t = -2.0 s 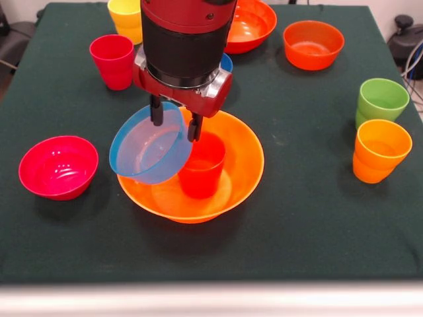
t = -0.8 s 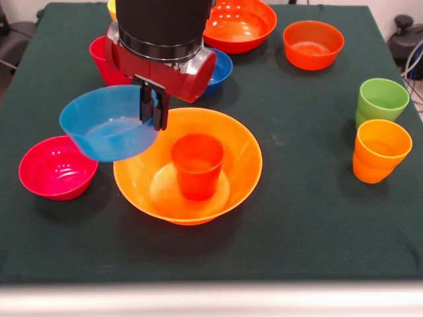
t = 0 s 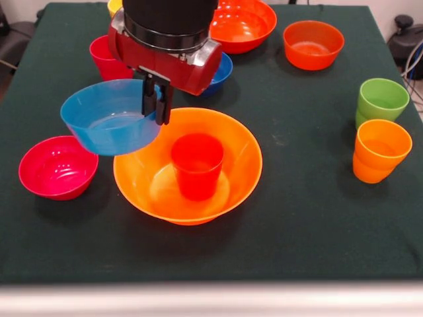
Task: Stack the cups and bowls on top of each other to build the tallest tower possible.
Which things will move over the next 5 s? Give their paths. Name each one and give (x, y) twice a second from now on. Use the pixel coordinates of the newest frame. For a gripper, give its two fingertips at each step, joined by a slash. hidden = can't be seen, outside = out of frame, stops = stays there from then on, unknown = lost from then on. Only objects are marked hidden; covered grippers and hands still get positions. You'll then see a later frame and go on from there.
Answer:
translucent blue bowl: (112, 116) (128, 118) (141, 114) (146, 110) (147, 110) (153, 109) (161, 112) (172, 117) (190, 125) (199, 131) (193, 129)
gripper: (154, 123)/(154, 123) (170, 123)/(170, 123) (185, 120)/(185, 120) (192, 115)/(192, 115) (192, 116)/(192, 116) (198, 114)/(198, 114) (207, 116)/(207, 116) (212, 124)/(212, 124) (234, 132)/(234, 132) (245, 139)/(245, 139) (238, 136)/(238, 136)

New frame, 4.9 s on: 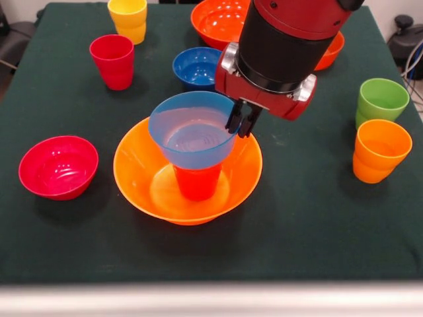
translucent blue bowl: (194, 129) (192, 128) (192, 128) (191, 128) (191, 128) (191, 128) (190, 127) (190, 127) (192, 132) (187, 137) (187, 137)
gripper: (239, 136)/(239, 136) (236, 135)/(236, 135) (236, 135)/(236, 135) (236, 135)/(236, 135) (235, 135)/(235, 135) (235, 135)/(235, 135) (235, 134)/(235, 134) (235, 134)/(235, 134) (235, 134)/(235, 134) (248, 141)/(218, 128) (247, 141)/(218, 128)

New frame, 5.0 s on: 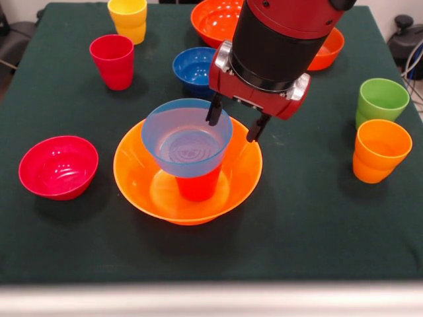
gripper: (247, 141)/(218, 128) (246, 135)/(217, 123) (248, 114)/(215, 99) (258, 91)/(222, 76) (280, 81)/(245, 68) (307, 87)/(271, 75) (309, 92)/(273, 80) (308, 97)/(271, 85) (314, 102)/(278, 91) (314, 113)/(280, 102) (324, 121)/(291, 111)

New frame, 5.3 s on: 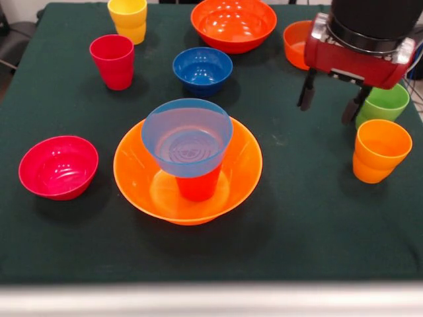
gripper: (339, 122)/(307, 111) (366, 129)/(333, 117) (362, 140)/(330, 128) (351, 146)/(321, 134) (347, 148)/(318, 136) (359, 145)/(329, 133) (383, 131)/(351, 119) (377, 127)/(346, 116) (376, 130)/(345, 119) (364, 137)/(336, 126) (354, 148)/(327, 137)

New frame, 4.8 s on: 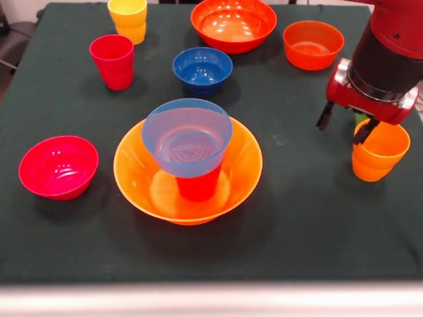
orange cup: (379, 149) (383, 146) (389, 144) (383, 149) stops
gripper: (354, 143)/(327, 132) (357, 154)/(330, 143) (369, 153)/(342, 143) (382, 139)/(353, 128) (367, 137)/(337, 125) (357, 133)/(327, 120) (363, 123)/(333, 111) (384, 135)/(353, 124) (390, 143)/(359, 134) (372, 143)/(343, 133) (371, 139)/(343, 130)

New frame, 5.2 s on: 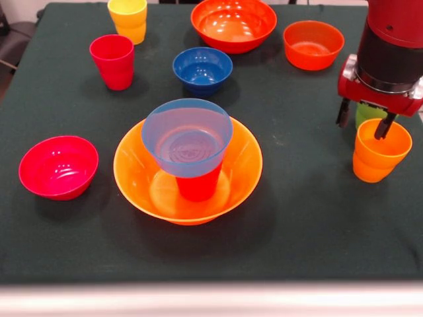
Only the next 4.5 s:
orange cup: (380, 150) (380, 150) (380, 150) (380, 150) (380, 150) (378, 149) (376, 148) (375, 147) (372, 142) (335, 122)
gripper: (375, 139)/(347, 129) (378, 139)/(350, 130) (376, 139)/(348, 130) (373, 141)/(346, 131) (369, 142)/(342, 133) (361, 149)/(335, 140) (354, 149)/(334, 142) (353, 147)/(353, 147) (351, 143)/(351, 143) (318, 125)/(318, 125)

